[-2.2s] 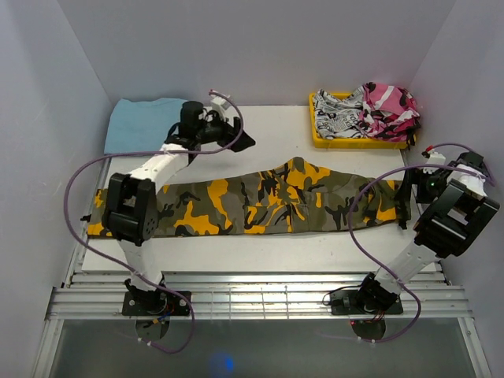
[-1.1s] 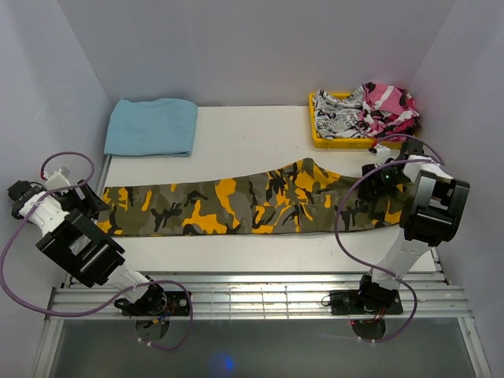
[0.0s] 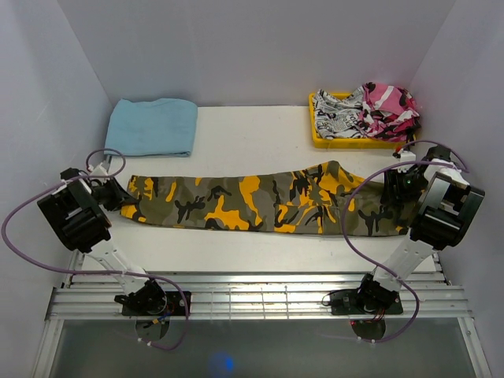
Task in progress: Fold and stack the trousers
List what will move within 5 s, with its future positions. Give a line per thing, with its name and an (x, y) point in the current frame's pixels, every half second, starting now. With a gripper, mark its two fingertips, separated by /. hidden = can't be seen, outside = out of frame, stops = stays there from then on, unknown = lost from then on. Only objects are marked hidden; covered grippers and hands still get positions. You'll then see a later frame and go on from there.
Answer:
orange and green camouflage trousers: (274, 202) (255, 199) (256, 198) (279, 200) stops
robot's left gripper: (134, 203)/(136, 202) (106, 191)/(106, 191) (152, 159)/(152, 159) (232, 172)/(232, 172) (249, 192)/(249, 192) (246, 188)/(246, 188) (249, 199)/(249, 199) (236, 188)/(256, 188) (148, 193)/(167, 185) (161, 205)/(170, 198) (161, 190)/(169, 186)
robot's right gripper: (382, 202)/(397, 201) (368, 200)/(387, 199) (383, 192)/(404, 191) (384, 205)/(403, 208) (384, 205)/(403, 208) (384, 205)/(403, 208) (384, 205)/(403, 208) (385, 206)/(404, 208) (384, 201)/(402, 205) (345, 177)/(354, 176) (378, 188)/(393, 189)

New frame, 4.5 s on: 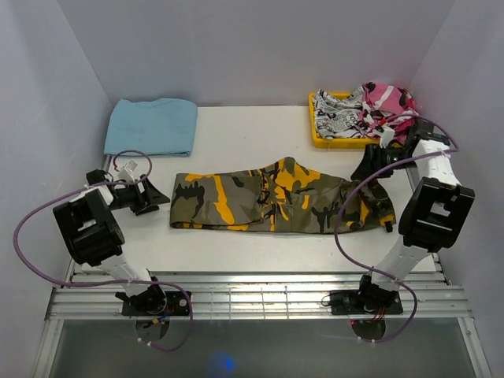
orange and green camouflage trousers: (282, 199) (281, 199) (281, 199) (279, 199) (278, 199) (277, 199) (277, 199) (276, 199) (262, 197) (241, 191) (245, 190)
robot's left gripper: (159, 206)/(169, 199) (159, 191)/(167, 187) (192, 186)/(198, 185) (191, 201)/(197, 197) (158, 198)/(168, 193) (165, 204)/(171, 198) (161, 208)/(168, 200) (170, 208)/(172, 200) (170, 203)/(170, 203) (148, 165)/(148, 165) (182, 162)/(182, 162)
robot's right gripper: (351, 178)/(361, 177) (372, 185)/(384, 186) (368, 178)/(377, 178) (349, 200)/(352, 202) (341, 199)/(345, 200) (339, 186)/(344, 186) (283, 169)/(286, 166) (246, 203)/(250, 200) (246, 204)/(252, 200) (330, 157)/(346, 154) (345, 204)/(358, 209)

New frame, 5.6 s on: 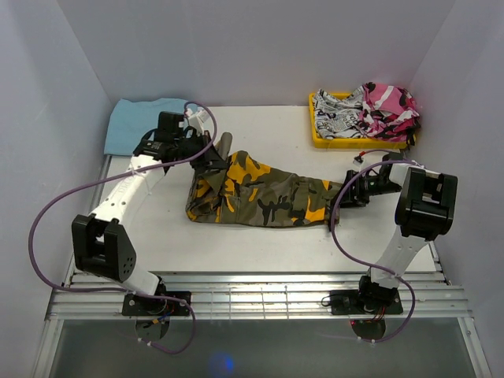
orange and green camouflage trousers: (259, 191) (270, 192) (277, 193) (282, 192) stops
robot's left gripper: (227, 166)/(227, 166) (285, 171)/(285, 171) (311, 189)/(311, 189) (331, 190)/(331, 190) (334, 202)/(334, 202) (326, 192)/(338, 193) (249, 156)/(256, 155) (241, 213)/(246, 208) (242, 206)/(246, 203) (249, 156)/(255, 154) (235, 161)/(244, 154)
robot's right gripper: (332, 203)/(339, 206) (333, 205)/(333, 205) (332, 206)/(332, 206) (331, 207)/(331, 207) (330, 207)/(331, 208) (350, 195)/(356, 197) (318, 175)/(325, 174) (312, 216)/(319, 219) (317, 203)/(324, 205) (315, 169)/(324, 169) (315, 167)/(327, 166)

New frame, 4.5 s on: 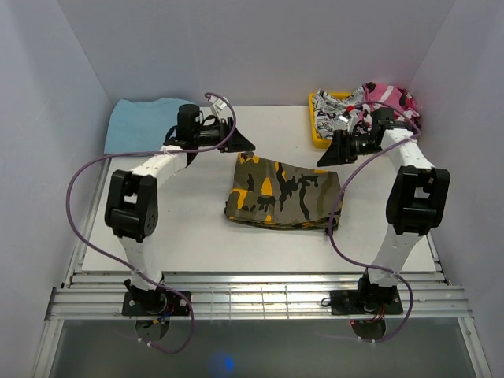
orange and green camouflage trousers: (283, 193) (283, 194) (283, 194) (283, 194) (282, 193) (277, 194) (273, 196) (273, 192) (269, 184) (259, 175) (238, 143)
robot's left gripper: (249, 148)/(255, 148) (241, 165)/(249, 159) (186, 159)/(199, 152) (186, 201)/(198, 187) (194, 214)/(202, 198) (218, 205)/(224, 189) (231, 202)/(237, 185) (234, 199)/(235, 195) (222, 181)/(226, 180) (217, 175)/(221, 175) (191, 133)/(196, 134)
robot's right gripper: (317, 164)/(326, 164) (315, 175)/(325, 176) (256, 179)/(266, 159) (228, 229)/(234, 205) (235, 210)/(235, 209) (229, 201)/(230, 200) (226, 199)/(227, 198) (248, 189)/(259, 172) (316, 205)/(333, 208) (285, 197)/(296, 204) (258, 150)/(259, 150)

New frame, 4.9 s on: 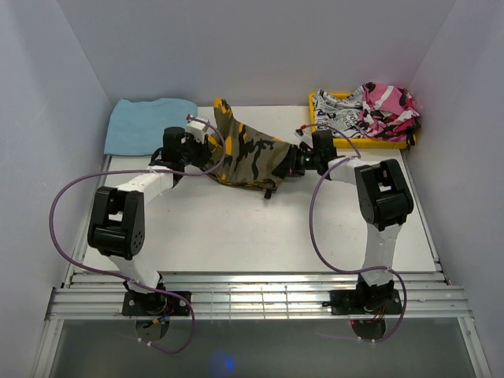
orange and green camouflage trousers: (247, 150) (205, 113) (175, 112) (162, 120) (157, 124) (153, 125) (151, 125) (150, 125) (158, 122) stops
robot's left gripper: (206, 151)/(210, 153) (160, 111)/(165, 113) (124, 119)/(130, 119) (115, 122)/(120, 121) (111, 133)/(116, 132) (90, 143)/(113, 138) (110, 125)/(132, 127) (156, 140)/(171, 150) (172, 134)/(189, 144) (119, 120)/(134, 120) (106, 145)/(115, 143)
robot's right gripper: (273, 173)/(273, 173) (232, 130)/(232, 129) (200, 138)/(201, 138) (203, 136)/(218, 129) (256, 105)/(271, 97) (274, 127)/(288, 121) (316, 126)/(332, 121) (322, 150)/(337, 147) (340, 148)/(358, 143) (343, 156)/(361, 149) (343, 164)/(362, 157)

